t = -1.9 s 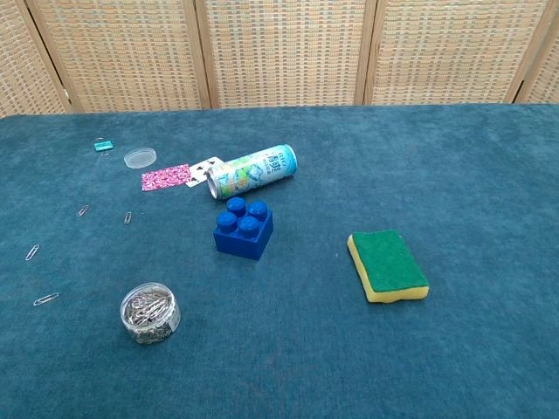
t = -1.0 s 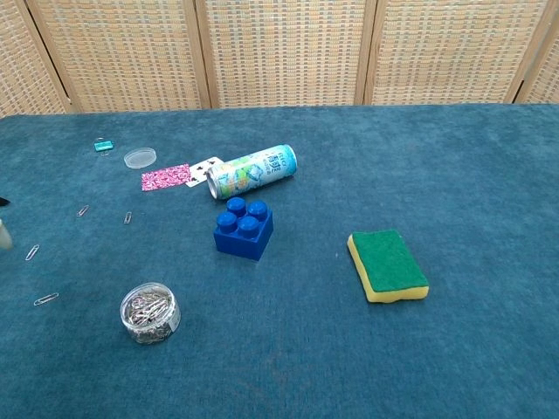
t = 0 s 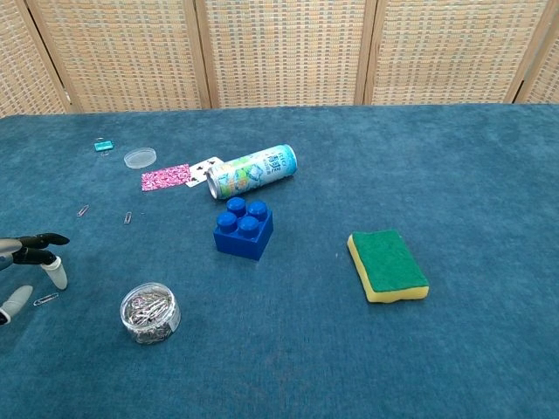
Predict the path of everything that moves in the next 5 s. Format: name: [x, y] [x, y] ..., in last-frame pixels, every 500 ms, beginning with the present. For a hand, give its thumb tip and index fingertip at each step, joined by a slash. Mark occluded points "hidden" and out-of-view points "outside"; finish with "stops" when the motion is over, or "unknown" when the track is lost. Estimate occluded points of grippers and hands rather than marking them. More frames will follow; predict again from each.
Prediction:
silver paper clip: [45, 299] [45, 299] [45, 300] [42, 308] [42, 308] [42, 308] [42, 308] [42, 309] [41, 310] [46, 290] [84, 260]
left robot hand: [30, 287]/[63, 287] [19, 282]/[53, 282] [17, 294]/[51, 292] [17, 305]/[52, 306] [19, 303]/[38, 290] [26, 308]/[37, 292] [32, 312]/[41, 299] [36, 313]/[43, 303] [39, 313]/[43, 306] [45, 291]/[47, 287] [84, 262]/[85, 258]

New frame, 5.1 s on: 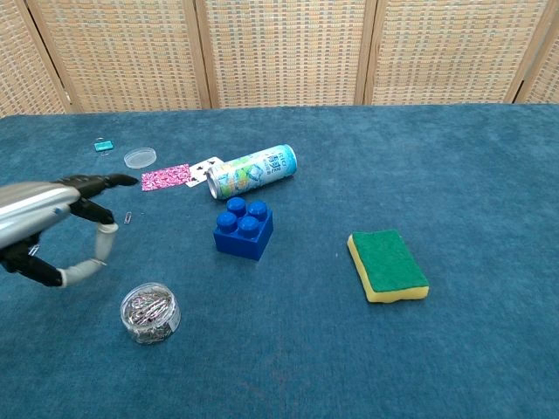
silver paper clip: [99, 261] [141, 285] [145, 299] stops
left robot hand: [99, 263]/[100, 259] [140, 287]/[142, 283] [143, 283]/[178, 256] [108, 241]/[144, 208] [20, 229]/[55, 212] [1, 241]/[29, 237] [4, 237]/[39, 245] [18, 243]/[55, 253] [22, 249]/[45, 222] [17, 241]/[27, 226] [23, 245]/[30, 233]

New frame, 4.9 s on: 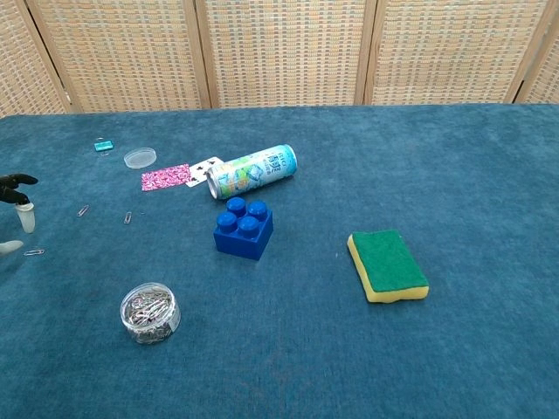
silver paper clip: [34, 252] [34, 252] [34, 252] [34, 253] [33, 252] [33, 249] [44, 231] [80, 260] [122, 291] [143, 303] [143, 303]
left robot hand: [22, 244]/[30, 231] [26, 252]/[33, 242] [28, 254]/[33, 245] [30, 256]/[34, 249] [33, 254]/[35, 251] [33, 251]/[35, 249] [44, 233]/[45, 231] [79, 262]/[81, 259] [121, 294]/[124, 290] [136, 292]/[170, 265] [115, 246]/[149, 213]

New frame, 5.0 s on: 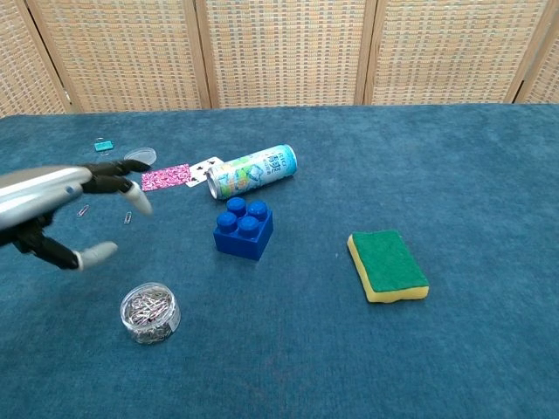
silver paper clip: [83, 210] [83, 210] [83, 210] [83, 210] [82, 213] [75, 229] stops
left robot hand: [115, 246]/[149, 213] [54, 208]/[75, 199] [61, 197]/[78, 200] [68, 191]/[88, 202] [66, 198]/[86, 207] [61, 212]/[84, 222] [64, 214]/[88, 212] [63, 219]/[74, 208] [68, 222]/[70, 213] [76, 230]/[78, 223] [76, 232]/[78, 226]

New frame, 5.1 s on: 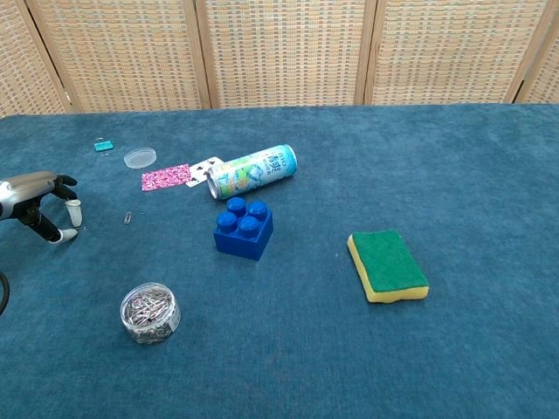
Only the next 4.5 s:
silver paper clip: [76, 230] [77, 228] [76, 227] [76, 225] [96, 204] [123, 233] [132, 280] [138, 295] [146, 301] [148, 307]
left robot hand: [76, 231]/[78, 226] [76, 230]/[78, 228] [75, 227]/[79, 229] [75, 224]/[79, 226] [94, 202]/[99, 206] [121, 230]/[126, 237] [130, 276]/[136, 283] [137, 291]/[143, 298] [141, 298]/[153, 295] [140, 305]/[159, 287]

